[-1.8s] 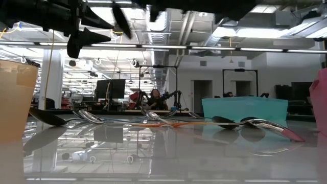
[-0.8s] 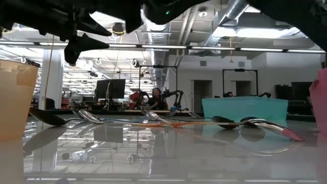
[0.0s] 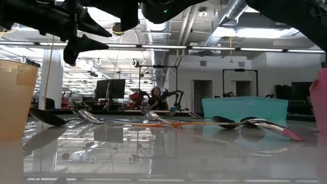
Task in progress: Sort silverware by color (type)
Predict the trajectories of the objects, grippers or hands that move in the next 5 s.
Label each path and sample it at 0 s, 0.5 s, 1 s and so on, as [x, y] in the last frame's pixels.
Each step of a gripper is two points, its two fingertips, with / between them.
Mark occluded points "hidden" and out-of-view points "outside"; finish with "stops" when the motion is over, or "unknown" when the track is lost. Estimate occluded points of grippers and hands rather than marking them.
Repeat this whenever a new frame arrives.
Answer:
robot's left gripper: [109, 47]/[111, 37] [109, 47]/[111, 37] [108, 50]/[111, 40] [108, 50]/[110, 41] [108, 50]/[110, 41] [108, 50]/[110, 41] [108, 50]/[110, 41] [107, 50]/[110, 41] [107, 22]/[109, 12] [92, 1]/outside [87, 13]/[88, 5]
robot's right gripper: outside outside outside outside outside outside outside outside outside [6, 16]/[10, 18] [107, 11]/[105, 11]

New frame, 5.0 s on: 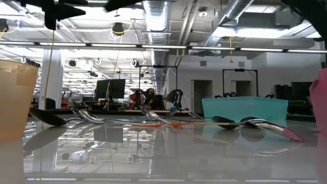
robot's left gripper: [87, 13]/[88, 5] [86, 15]/[88, 7] [86, 21]/[88, 14] [81, 30]/[85, 22] [86, 25]/[89, 16] [104, 23]/[106, 14] outside outside outside outside [124, 48]/[125, 42]
robot's right gripper: [107, 11]/[105, 11] outside outside outside/[230, 2] outside outside outside outside outside outside outside

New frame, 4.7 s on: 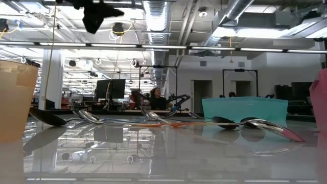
blue-handled spoon: [108, 119] [108, 119] [108, 119] [108, 119] [111, 114] [113, 108] hidden hidden hidden [153, 2] [154, 2]
robot's left gripper: [124, 13]/[123, 0] [124, 66]/[125, 63] [132, 85]/[132, 85] [126, 108]/[125, 110] [115, 123]/[113, 125] [118, 121]/[118, 121] [146, 62]/[146, 62] outside outside outside outside
robot's right gripper: outside outside outside outside outside outside outside [188, 0]/[189, 5] outside outside outside/[160, 1]

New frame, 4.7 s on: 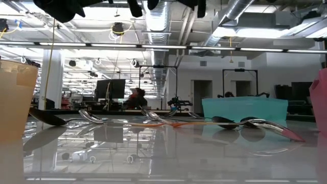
blue-handled spoon: [153, 2] [155, 3] [156, 4] [167, 5] [209, 31] [234, 63] hidden hidden hidden hidden hidden
robot's left gripper: outside outside outside outside outside [172, 0]/outside [172, 4]/outside [171, 9]/outside [171, 12]/outside [162, 50]/[162, 41] [127, 85]/[122, 82]
robot's right gripper: outside outside outside outside [206, 28]/[206, 29] [232, 80]/[233, 80] [241, 103]/[241, 102] [236, 110]/[237, 109] [233, 109]/[237, 105] [225, 65]/[231, 66] [226, 48]/[231, 51]

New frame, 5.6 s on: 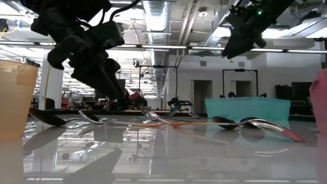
orange-handled spoon: [119, 122] [119, 122] [121, 121] [128, 91] [141, 43] [152, 7] [151, 4] [152, 4] [153, 6] [156, 10] [158, 13]
robot's left gripper: [122, 98]/[117, 98] [118, 126]/[111, 130] [113, 130]/[113, 131] [130, 109]/[130, 109] [167, 35]/[167, 35] outside outside outside outside outside outside
robot's right gripper: [222, 55]/[227, 57] [221, 54]/[227, 56] [220, 52]/[225, 55] [220, 22]/[225, 28] outside outside outside outside outside outside outside

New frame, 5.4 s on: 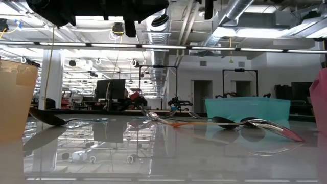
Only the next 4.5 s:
orange-handled spoon: [160, 16] [169, 26] [209, 25] [262, 25] hidden hidden hidden hidden hidden hidden
robot's left gripper: [168, 3]/[168, 3] [168, 20]/[170, 12] [166, 36]/[170, 25] [163, 48]/[167, 38] [161, 52]/[165, 43] [158, 55]/[164, 47] [158, 55]/[164, 47] [157, 59]/[162, 52] [153, 65]/[159, 59] [131, 93]/[138, 88]
robot's right gripper: outside [173, 3]/[173, 3] [184, 33]/[184, 33] [241, 16]/[241, 16] outside outside outside outside outside outside

